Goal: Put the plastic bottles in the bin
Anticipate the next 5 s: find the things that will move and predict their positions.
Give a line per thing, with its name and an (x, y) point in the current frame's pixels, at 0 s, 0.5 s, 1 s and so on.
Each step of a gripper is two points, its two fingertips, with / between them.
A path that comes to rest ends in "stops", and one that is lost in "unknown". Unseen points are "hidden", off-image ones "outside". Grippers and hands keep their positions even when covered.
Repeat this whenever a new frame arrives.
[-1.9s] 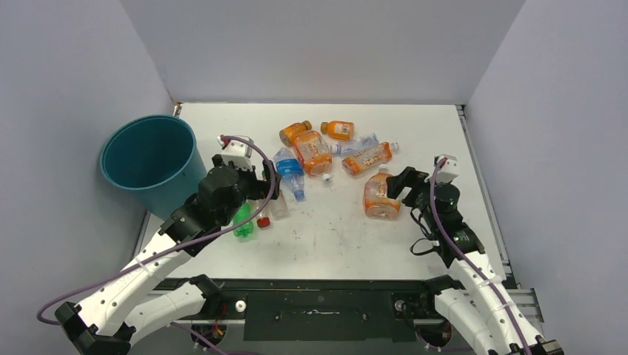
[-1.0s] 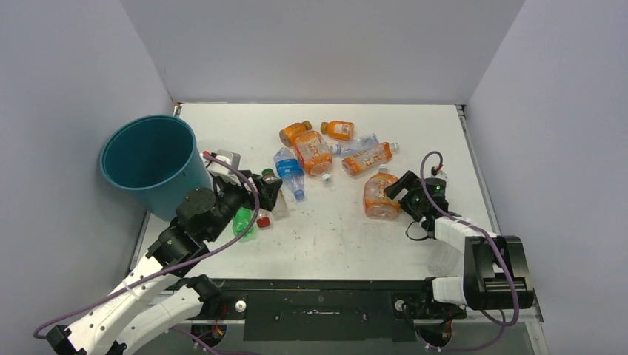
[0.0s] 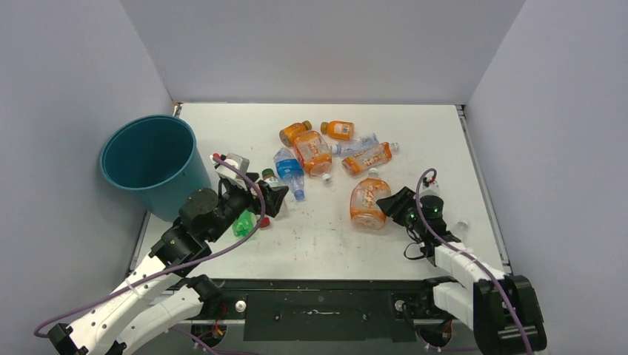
crushed wide orange bottle: (370, 202) (356, 200) (326, 226) (328, 216) (328, 215) (327, 216) (328, 216) (304, 187) (214, 146) hidden hidden
robot's left gripper: (259, 174)/(287, 186) (278, 178)/(302, 193) (306, 175)/(323, 186) (309, 178)/(325, 185) (316, 182)/(328, 186) (322, 180)/(329, 183) (326, 180)/(330, 181) (299, 154)/(307, 158) (196, 110)/(210, 110) (126, 105)/(141, 99) (146, 121)/(165, 112)
robot's right gripper: (379, 202)/(387, 206) (368, 202)/(375, 198) (341, 223)/(346, 215) (341, 217)/(347, 209) (341, 216)/(347, 208) (340, 217)/(347, 209) (340, 217)/(347, 209) (329, 216)/(343, 204) (358, 204)/(375, 194) (349, 208)/(368, 201) (350, 207)/(369, 200)

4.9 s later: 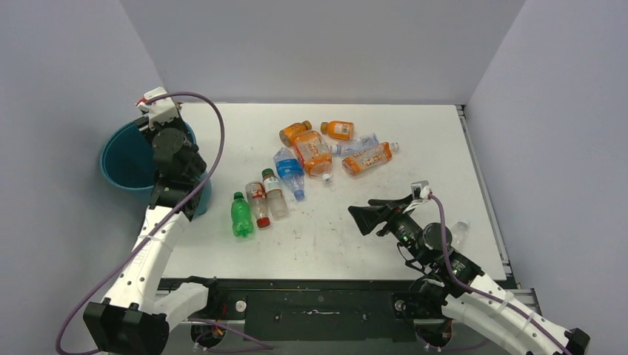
slim orange bottle: (369, 158) (369, 158) (369, 158) (369, 158) (369, 158) (372, 166) (364, 176) (340, 188) (327, 207) stops
robot's left gripper: (147, 119)/(160, 113) (146, 109)/(186, 94) (259, 148)/(290, 161) (259, 175)/(288, 186) (240, 170)/(271, 175) (237, 170)/(268, 174) (238, 169)/(269, 175) (270, 161)/(292, 174) (308, 160)/(323, 176) (314, 170)/(323, 181) (318, 174)/(325, 182)
robot's right gripper: (349, 207)/(368, 200) (351, 203)/(372, 198) (366, 189)/(393, 194) (370, 177)/(386, 194) (356, 156)/(365, 176) (356, 163)/(358, 169) (365, 177)/(368, 179) (339, 214)/(342, 211) (329, 236)/(332, 233) (333, 229)/(336, 226) (331, 230)/(334, 227)

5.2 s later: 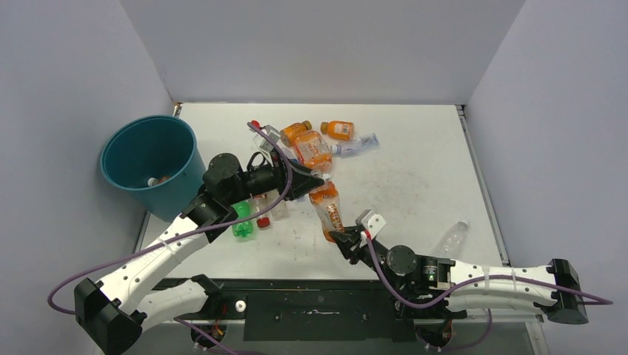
slim orange bottle: (327, 209) (320, 199) (276, 159) (196, 120) (165, 131) hidden hidden hidden hidden hidden hidden
robot's left gripper: (320, 175)/(323, 179) (313, 170)/(317, 175) (252, 122)/(262, 125) (155, 91)/(166, 86) (123, 114)/(133, 108) (164, 133)/(188, 125) (177, 123)/(213, 116) (251, 170)/(276, 174) stops
robot's right gripper: (330, 231)/(333, 228) (316, 245)/(338, 222) (325, 229)/(346, 208) (339, 219)/(366, 208) (340, 219)/(366, 211) (334, 224)/(361, 214) (334, 205)/(361, 200) (327, 188)/(353, 189) (318, 183)/(340, 183) (318, 179)/(331, 178) (319, 179)/(326, 179)

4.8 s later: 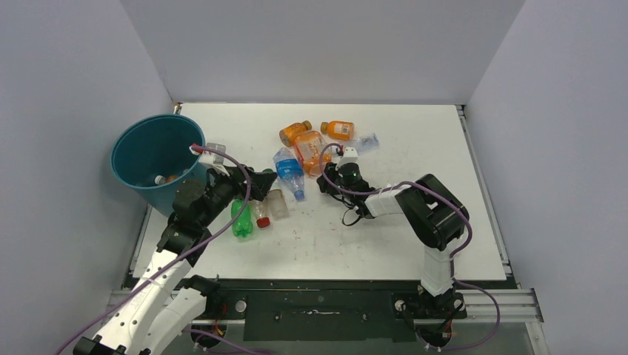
large orange bottle with white cap: (312, 154) (316, 164) (327, 182) (328, 193) (319, 191) (313, 188) (299, 180) (298, 186) (301, 197) (301, 204) (302, 206)
robot's left gripper: (253, 167)/(275, 172) (245, 165)/(269, 169) (274, 165)/(298, 191) (306, 187)/(316, 221) (320, 180)/(328, 212) (324, 184)/(330, 204) (292, 160)/(305, 177) (309, 179)/(308, 193) (306, 184)/(303, 201) (285, 166)/(288, 194) (292, 156)/(298, 173)
robot's right gripper: (319, 179)/(327, 179) (325, 181)/(333, 180) (347, 196)/(356, 194) (348, 206)/(357, 203) (341, 210)/(349, 207) (333, 209)/(358, 200) (352, 210)/(370, 191) (324, 212)/(332, 189) (299, 227)/(302, 211) (304, 230)/(310, 210) (305, 231)/(311, 211)

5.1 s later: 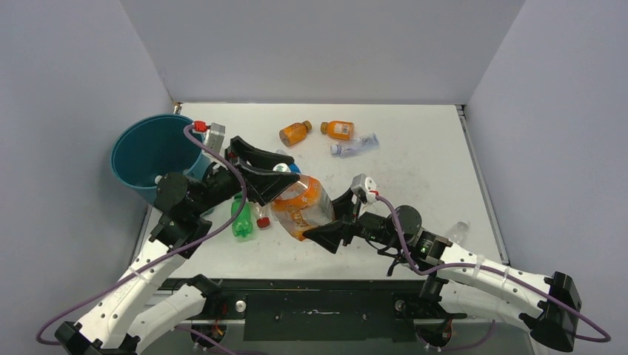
large orange bottle with white cap: (302, 206) (297, 199) (225, 145) (210, 146) (197, 148) (183, 150) (179, 153) (178, 155) (178, 155) (178, 155) hidden
robot's left gripper: (293, 159)/(298, 172) (288, 156)/(292, 163) (192, 109)/(203, 111) (145, 107)/(158, 102) (141, 109)/(152, 103) (145, 122)/(179, 105) (185, 115)/(224, 111) (244, 172)/(272, 180) (233, 167)/(262, 173) (215, 165)/(246, 166) (152, 119)/(192, 106)
robot's right gripper: (305, 230)/(311, 211) (306, 235)/(317, 209) (348, 219)/(365, 199) (342, 220)/(363, 209) (340, 222)/(360, 212) (338, 221)/(359, 211) (324, 218)/(347, 207) (311, 210)/(337, 203) (290, 199)/(314, 192) (289, 194)/(306, 189) (288, 197)/(312, 191)

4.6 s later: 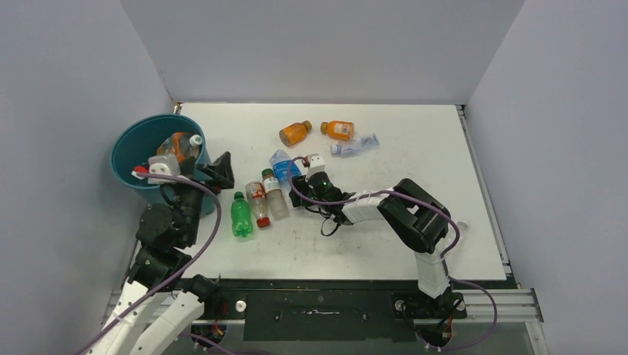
clear bottle with blue label: (286, 175) (286, 175) (289, 174) (307, 172) (331, 176) (322, 201) (312, 213) (311, 206) (310, 185) stops
robot's left gripper: (194, 155)/(227, 151) (158, 122)/(197, 110) (195, 144)/(229, 139) (247, 144)/(279, 152) (283, 167)/(303, 201) (314, 202)/(317, 234) (315, 205)/(317, 213) (319, 205)/(320, 210) (308, 169)/(310, 174) (313, 181)/(313, 184) (312, 180)/(312, 184)
robot's right gripper: (290, 194)/(304, 190) (288, 198)/(312, 191) (289, 195)/(300, 191) (313, 193)/(322, 190) (347, 207)/(356, 202) (341, 232)/(349, 226) (333, 235)/(341, 228) (343, 214)/(366, 196) (348, 214)/(368, 193) (329, 218)/(342, 194) (313, 224)/(321, 198)

